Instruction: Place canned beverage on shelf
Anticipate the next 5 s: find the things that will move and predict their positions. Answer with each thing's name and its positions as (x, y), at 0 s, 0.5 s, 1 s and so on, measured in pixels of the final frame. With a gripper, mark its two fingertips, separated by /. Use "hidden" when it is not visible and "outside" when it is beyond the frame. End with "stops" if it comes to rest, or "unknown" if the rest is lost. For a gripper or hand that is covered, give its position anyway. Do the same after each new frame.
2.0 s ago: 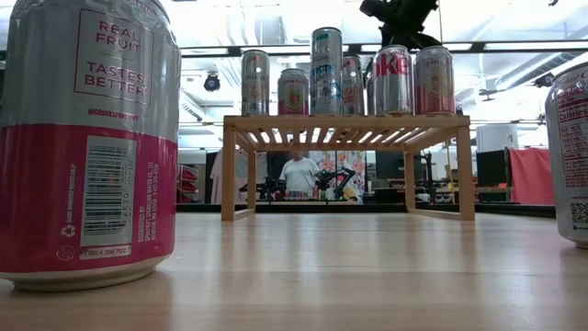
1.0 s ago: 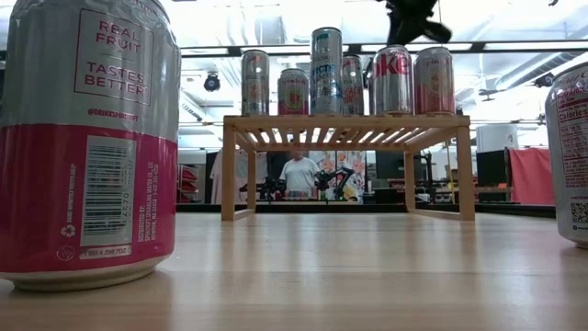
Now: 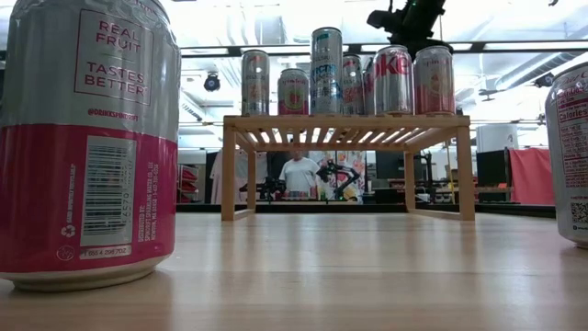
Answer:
robot's left gripper: outside outside outside outside (172, 11)/outside (142, 54)/(176, 54) (130, 96)/(161, 100) (127, 120)/(158, 126) (122, 137)/(154, 145) (129, 141)/(152, 146) (137, 90)/(160, 94)
robot's right gripper: (392, 78)/(392, 78) (391, 59)/(391, 59) (375, 13)/(375, 13) (368, 12)/(368, 12) stops

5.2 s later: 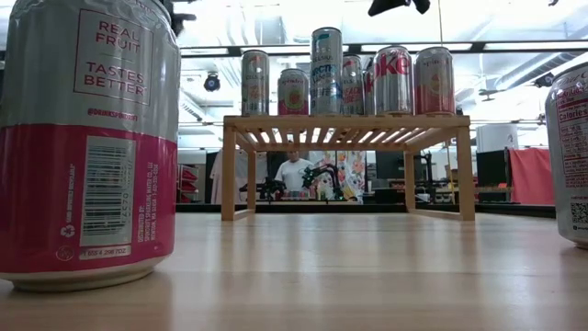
slim silver and orange Celsius can: hidden (207, 38) (243, 44) (246, 51) (248, 59) (246, 64) (245, 66) (244, 66) (244, 68) (243, 70) (248, 70)
robot's left gripper: (145, 56)/(170, 58) (189, 7)/outside (227, 14)/(252, 3) (239, 20)/(263, 10) (236, 29)/(259, 22) (234, 35)/(257, 28) (233, 36)/(257, 30) (233, 36)/(257, 30) (232, 37)/(257, 30) (235, 36)/(262, 29) (246, 34)/(274, 25)

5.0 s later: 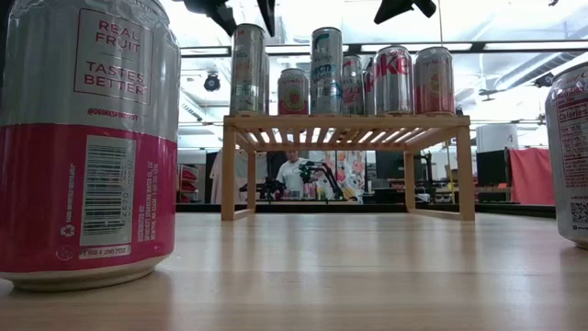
robot's left gripper: (246, 34)/(274, 25) (246, 18)/(272, 7) outside (244, 12)/(244, 12) (255, 35)/(255, 35) (259, 27)/(259, 27) (257, 24)/(257, 24) (267, 14)/(267, 14) (268, 29)/(268, 29) outside outside
robot's right gripper: (377, 25)/(377, 25) (379, 27)/(379, 27) (385, 15)/(385, 15) outside outside outside outside outside (370, 1)/(370, 1) outside outside

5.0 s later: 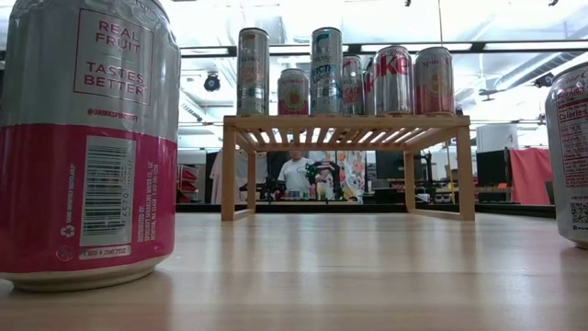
silver Diet Coke can: (582, 154) (582, 154) (582, 154) (582, 154) (582, 154) (582, 154) (582, 154) (582, 154) (580, 155) (420, 43) (309, 13)
robot's right gripper: outside outside outside outside (533, 37)/(533, 37) (510, 20)/(516, 32) (571, 23)/(586, 54) outside outside (436, 13)/(474, 47) outside/(316, 10)

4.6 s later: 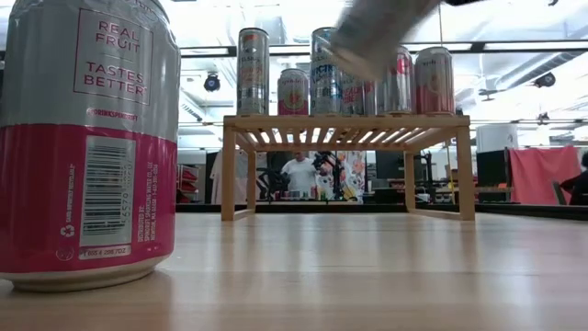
silver Diet Coke can: (388, 20) (289, 11) (261, 5) (238, 2) (225, 1) hidden hidden hidden hidden hidden hidden
robot's right gripper: outside/(418, 23) outside/(310, 16) outside/(286, 6) outside outside outside outside outside outside outside outside

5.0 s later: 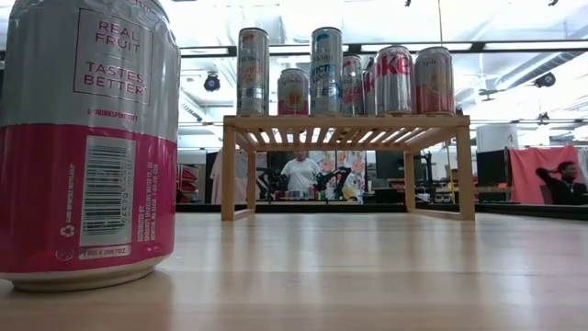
silver Diet Coke can: hidden (353, 28) (363, 65) hidden hidden hidden hidden hidden hidden hidden hidden
robot's right gripper: outside (349, 13)/(353, 28) (360, 52)/(365, 65) (382, 71)/(393, 84) (381, 93)/(392, 105) (378, 97)/(389, 109) (379, 101)/(390, 113) stops

